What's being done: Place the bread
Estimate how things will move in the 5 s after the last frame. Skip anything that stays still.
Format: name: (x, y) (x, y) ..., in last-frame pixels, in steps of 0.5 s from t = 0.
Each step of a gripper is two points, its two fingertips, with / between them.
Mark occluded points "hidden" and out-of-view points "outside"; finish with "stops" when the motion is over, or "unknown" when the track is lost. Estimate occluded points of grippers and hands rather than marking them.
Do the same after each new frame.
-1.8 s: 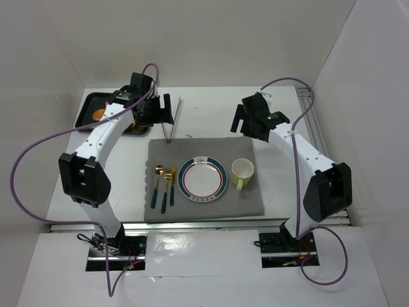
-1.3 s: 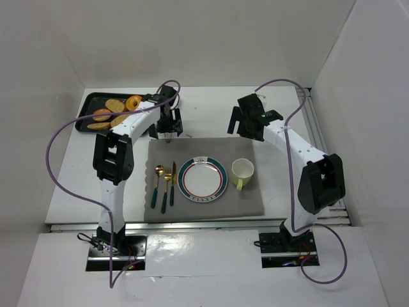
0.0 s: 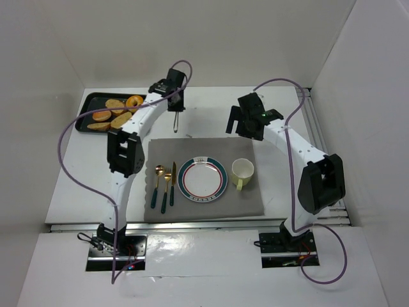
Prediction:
metal tongs: (176, 110) (127, 109) (113, 110) (118, 105) (122, 103) (123, 104) (124, 106) (149, 118) (175, 153) (185, 180) (158, 152)
orange bagel: (135, 104) (135, 104) (135, 104) (135, 104) (135, 104) (135, 103) (134, 103) (168, 110) (202, 145) (211, 184) (210, 185)
robot's left gripper: (176, 110)/(178, 110) (112, 113)/(115, 112) (114, 118)/(121, 114) (117, 113)/(124, 109) (120, 109)/(129, 104) (120, 112)/(129, 107) (124, 114)/(128, 112) (109, 93)/(114, 91) (177, 180)/(181, 182) (179, 189)/(189, 193) (165, 149)/(178, 151)
robot's right gripper: (230, 131)/(251, 136) (229, 131)/(251, 135) (228, 131)/(249, 135) (228, 129)/(249, 134) (229, 130)/(250, 134) (228, 130)/(249, 134) (228, 130)/(248, 135) (228, 128)/(249, 133) (241, 127)/(264, 132) stops

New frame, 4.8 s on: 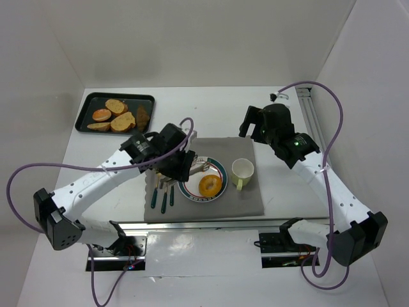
metal tongs: (183, 173) (121, 120) (96, 128) (97, 130) (96, 127) (95, 121) (109, 130) (135, 155) (150, 177) (162, 190) (161, 152)
narrow bread slice: (99, 126) hidden (99, 126) (99, 126) (96, 119) (96, 107) (118, 108) (158, 123) (177, 151) (191, 173) (192, 173)
robot's left gripper: (176, 174)/(188, 179) (115, 129)/(128, 124) (93, 139)/(102, 130) (99, 140)/(106, 132) (101, 136)/(103, 133) (96, 127)/(98, 124) (111, 129)/(115, 127) (143, 169)/(147, 168) (158, 187)/(160, 186) (159, 194)/(169, 193) (151, 157)/(161, 157)
robot's right gripper: (241, 127)/(264, 133) (235, 132)/(257, 137) (224, 136)/(245, 139) (221, 136)/(241, 139) (221, 136)/(241, 139) (220, 137)/(241, 140) (222, 136)/(243, 138) (225, 133)/(246, 135) (227, 135)/(248, 137) stops

